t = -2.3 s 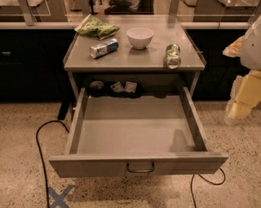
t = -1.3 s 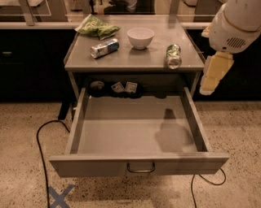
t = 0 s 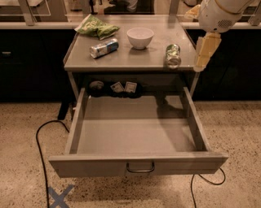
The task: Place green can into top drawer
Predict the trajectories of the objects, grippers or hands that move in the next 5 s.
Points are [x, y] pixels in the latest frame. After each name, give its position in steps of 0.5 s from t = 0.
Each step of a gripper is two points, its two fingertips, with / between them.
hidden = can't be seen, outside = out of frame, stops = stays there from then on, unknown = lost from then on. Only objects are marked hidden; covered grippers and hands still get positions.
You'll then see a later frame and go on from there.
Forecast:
robot gripper with yellow fingers: [185, 16]/[197, 70] [176, 12]/[199, 63] [171, 8]/[199, 59] [168, 4]/[197, 56] [166, 2]/[197, 53] [163, 1]/[196, 50] [157, 5]/[192, 49] [151, 8]/[187, 48] [151, 12]/[188, 49] [154, 19]/[192, 52] [155, 27]/[194, 56]

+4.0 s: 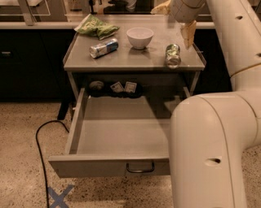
robot gripper with yellow fingers: [151, 12]/[188, 49] [154, 19]/[192, 52] [155, 27]/[194, 56] [155, 32]/[194, 59] [157, 31]/[194, 60] [159, 31]/[193, 63] [159, 33]/[191, 66] [159, 36]/[190, 68] [158, 39]/[190, 70] [158, 42]/[189, 72] [158, 43]/[189, 74]

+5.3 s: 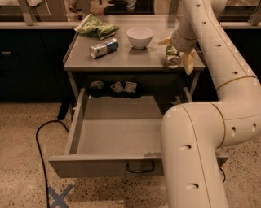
green can: [173, 56] [173, 56] [172, 55] [170, 47] [168, 39] [164, 48] [163, 51] [162, 56] [161, 71] [160, 91] [159, 104]
robot gripper with yellow fingers: [158, 44]/[188, 74] [160, 48]/[184, 72] [162, 51]/[181, 69] [159, 41]/[176, 61] [157, 31]/[171, 52] [152, 40]/[167, 62] [151, 43]/[166, 65] [150, 47]/[165, 70] [149, 59]/[164, 85] [146, 81]/[165, 105] [146, 95]/[164, 116]

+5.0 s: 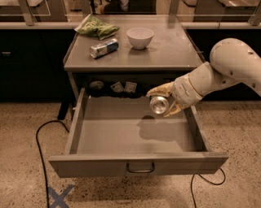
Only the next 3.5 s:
green can: [159, 104] [158, 106] [149, 115] [139, 123] [134, 128] [130, 131] stops
robot gripper with yellow fingers: [146, 95]/[164, 116] [146, 97]/[162, 119] [137, 106]/[152, 127] [129, 114]/[143, 134] [125, 119]/[137, 139] [123, 122]/[134, 142] [123, 122]/[134, 142] [122, 124]/[134, 143]

